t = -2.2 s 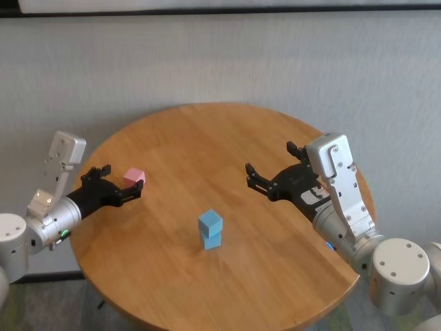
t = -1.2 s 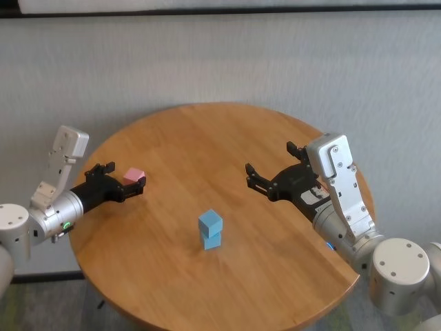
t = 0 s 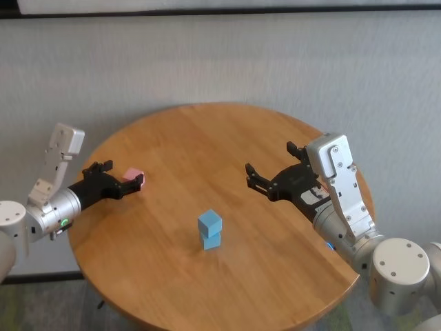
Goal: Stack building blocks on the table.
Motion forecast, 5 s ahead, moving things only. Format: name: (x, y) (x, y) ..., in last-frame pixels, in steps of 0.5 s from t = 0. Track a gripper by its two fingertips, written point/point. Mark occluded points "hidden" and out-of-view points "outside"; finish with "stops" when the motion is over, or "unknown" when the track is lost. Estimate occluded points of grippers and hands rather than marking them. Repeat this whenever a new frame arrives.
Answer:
pink cube: (134, 179) (134, 179) (134, 179) (134, 179) (134, 179) (132, 177) (130, 176) (130, 176) (130, 176) (130, 176) (129, 167)
robot's left gripper: (112, 166)/(141, 178) (112, 166)/(141, 178) (112, 166)/(141, 179) (112, 166)/(141, 179) (115, 167)/(139, 178) (119, 169)/(135, 176) (121, 170)/(132, 175) (121, 170)/(132, 175) (121, 170)/(132, 175) (121, 170)/(132, 175) (120, 160)/(132, 166)

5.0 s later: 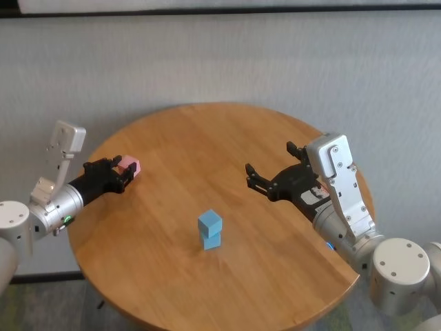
pink cube: (129, 167) (136, 156) (137, 154) (154, 170) (184, 185) (201, 194) (207, 201) (214, 211) (214, 214) (214, 216) (211, 213)
robot's left gripper: (120, 160)/(132, 166) (124, 148)/(136, 155) (129, 147)/(141, 155) (146, 158)/(158, 167) (175, 176)/(186, 185) (192, 183)/(203, 193) (202, 192)/(213, 202) (207, 201)/(218, 211) (208, 204)/(219, 214) (207, 205)/(217, 215) (203, 202)/(214, 212)

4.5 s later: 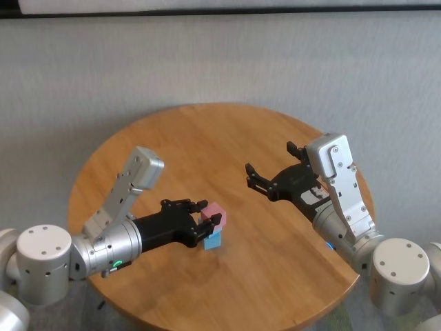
pink cube: (214, 216) (211, 213) (208, 211) stops
robot's left gripper: (207, 205)/(217, 215) (203, 202)/(214, 212) (201, 200)/(211, 210) (200, 198)/(210, 208) (199, 198)/(210, 208) (199, 198)/(210, 207) (198, 196)/(212, 209) (195, 189)/(217, 209) (174, 164)/(205, 187) (139, 134)/(176, 153) (130, 129)/(169, 147)
robot's right gripper: (246, 168)/(283, 148) (246, 168)/(283, 148) (246, 168)/(283, 148) (246, 168)/(283, 148) (246, 168)/(283, 148) (246, 168)/(283, 148) (246, 168)/(283, 148) (246, 168)/(283, 148) (245, 168)/(283, 148) (247, 169)/(285, 148) (251, 176)/(289, 152)

